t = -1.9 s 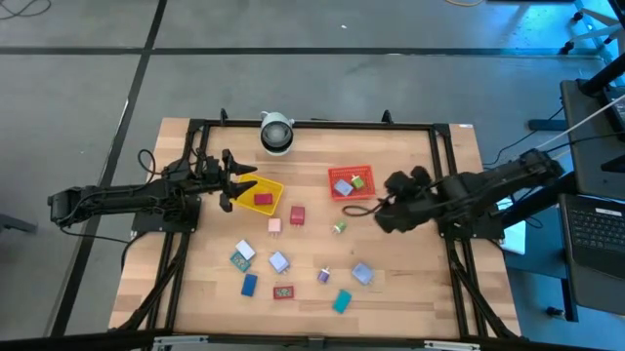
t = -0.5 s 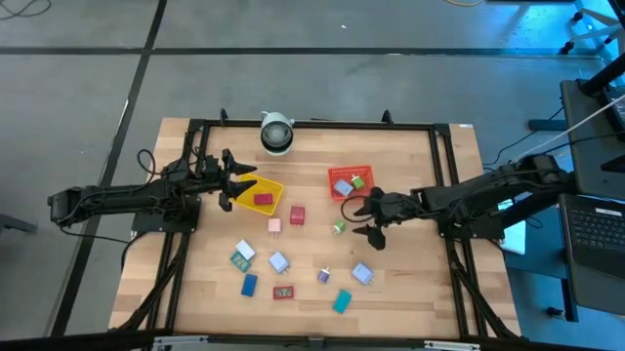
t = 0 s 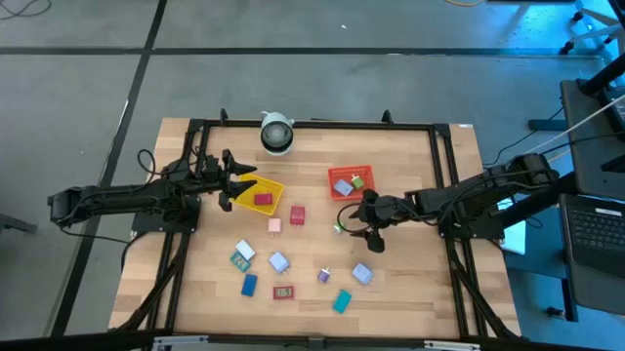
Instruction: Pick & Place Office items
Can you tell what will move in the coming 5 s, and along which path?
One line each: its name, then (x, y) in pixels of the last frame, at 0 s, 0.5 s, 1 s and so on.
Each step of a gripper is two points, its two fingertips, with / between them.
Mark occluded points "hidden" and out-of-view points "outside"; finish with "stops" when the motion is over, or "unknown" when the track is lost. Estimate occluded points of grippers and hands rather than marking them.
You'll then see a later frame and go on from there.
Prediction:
green and white charger: (339, 227) (339, 227) (339, 227) (339, 227) (339, 227) (339, 228) (340, 228) (340, 220) (340, 207) (341, 194) (346, 183)
robot's right gripper: (350, 235)/(349, 218) (347, 234)/(345, 217) (342, 237)/(338, 221) (342, 235)/(338, 220) (342, 238)/(340, 223) (342, 236)/(340, 225) (342, 234)/(340, 226) (339, 233)/(337, 225) (335, 230)/(334, 222) (336, 205)/(335, 197) (349, 192)/(349, 184)

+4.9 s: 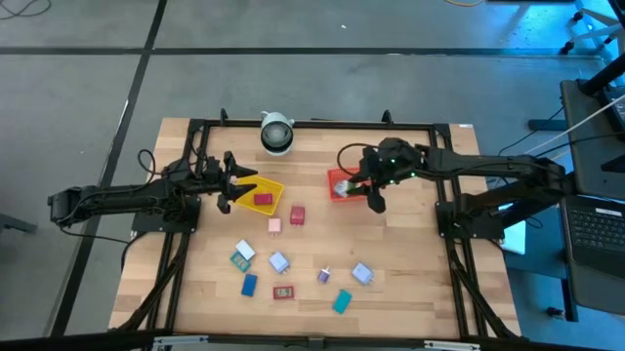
green and white charger: (345, 186) (352, 168) (360, 164) (358, 172) (356, 180) stops
robot's left gripper: (258, 173)/(257, 185) (257, 170)/(257, 181) (257, 166)/(257, 177) (257, 166)/(257, 176) (257, 166)/(257, 176) (257, 166)/(257, 176) (257, 166)/(257, 177) (258, 171)/(257, 182) (262, 187)/(259, 201) (265, 219)/(260, 232) (275, 252)/(270, 267)
robot's right gripper: (347, 192)/(347, 184) (347, 171)/(350, 165) (356, 168)/(361, 163) (357, 179)/(362, 174) (354, 185)/(359, 181) (355, 184)/(360, 179) (354, 187)/(359, 181) (351, 189)/(361, 179) (341, 178)/(348, 168) (362, 174)/(365, 162) (364, 185)/(368, 173)

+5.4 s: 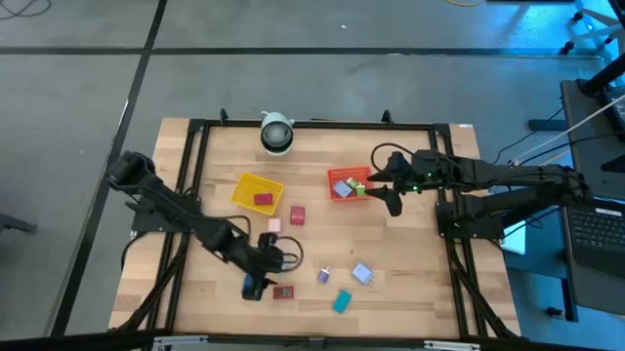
red box with label: (283, 292) (283, 292) (283, 292) hidden hidden hidden hidden (290, 289) (288, 266) (283, 229) (271, 196)
robot's left gripper: (281, 268)/(277, 283) (283, 278)/(281, 293) (287, 285)/(285, 300) (285, 286)/(284, 301) (283, 285)/(281, 300) (286, 287)/(284, 297) (289, 283)/(288, 294) (291, 281)/(290, 292) (291, 261)/(291, 271) (284, 221)/(286, 231) (271, 191)/(273, 201)
robot's right gripper: (364, 192)/(367, 180) (365, 198)/(367, 186) (366, 197)/(368, 185) (366, 198)/(368, 186) (366, 201)/(368, 188) (366, 203)/(368, 190) (369, 222)/(365, 209) (363, 230)/(360, 217) (362, 230)/(359, 216) (361, 229)/(357, 215) (352, 203)/(352, 189)

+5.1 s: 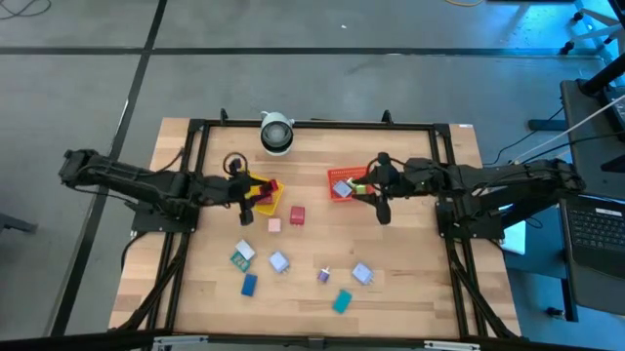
red box with label: (268, 187) (262, 178) (257, 176) (255, 183) (252, 192) (249, 198) (248, 199) (248, 199) (247, 200) hidden (247, 200)
robot's left gripper: (268, 184)/(271, 194) (263, 174)/(266, 183) (256, 174)/(260, 182) (255, 184)/(258, 192) (249, 189)/(252, 197) (248, 198)/(251, 206) (249, 196)/(251, 204) (250, 191)/(254, 204) (263, 190)/(263, 203) (256, 216)/(251, 229) (254, 226)/(246, 239)

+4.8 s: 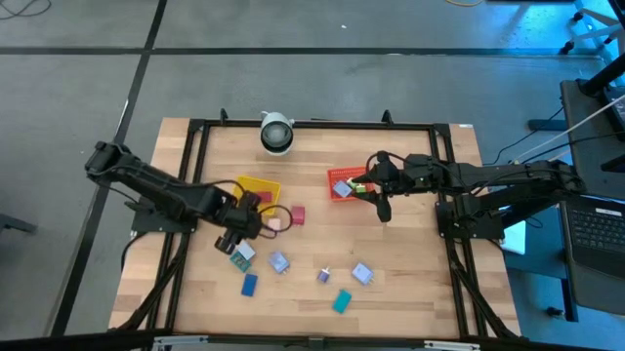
small white box: (245, 250) hidden hidden hidden hidden hidden hidden hidden hidden hidden (257, 189)
robot's left gripper: (255, 221)/(248, 234) (251, 235)/(241, 246) (249, 239)/(239, 250) (255, 241)/(246, 251) (258, 240)/(249, 251) (255, 241)/(247, 251) (253, 243)/(247, 250) (253, 243)/(247, 251) (255, 237)/(250, 245) (268, 216)/(265, 226) (260, 183)/(261, 193)

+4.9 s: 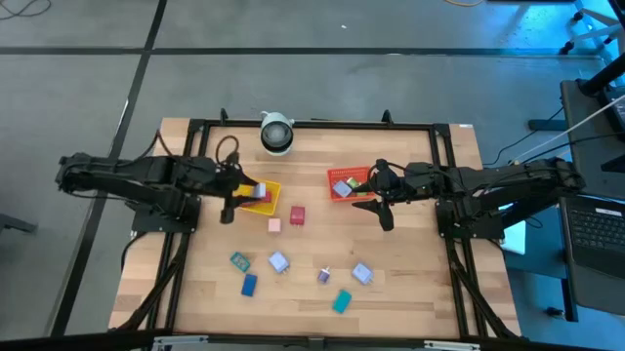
small white box: (258, 190) (256, 186) (253, 188) (251, 196) (250, 199) hidden (251, 205) stops
robot's left gripper: (261, 187)/(261, 198) (260, 184)/(261, 194) (254, 189)/(255, 198) (252, 195)/(252, 204) (251, 194)/(251, 206) (253, 190)/(254, 202) (278, 176)/(283, 187) (269, 147)/(275, 160) (250, 142)/(256, 154) (244, 145)/(251, 157) (246, 149)/(252, 161)
robot's right gripper: (352, 205)/(352, 192) (352, 206)/(352, 193) (352, 206)/(352, 193) (352, 206)/(352, 193) (352, 206)/(352, 193) (352, 201)/(353, 189) (354, 188)/(357, 176) (337, 182)/(339, 169) (311, 192)/(311, 176) (300, 231)/(300, 215) (291, 225)/(293, 205)

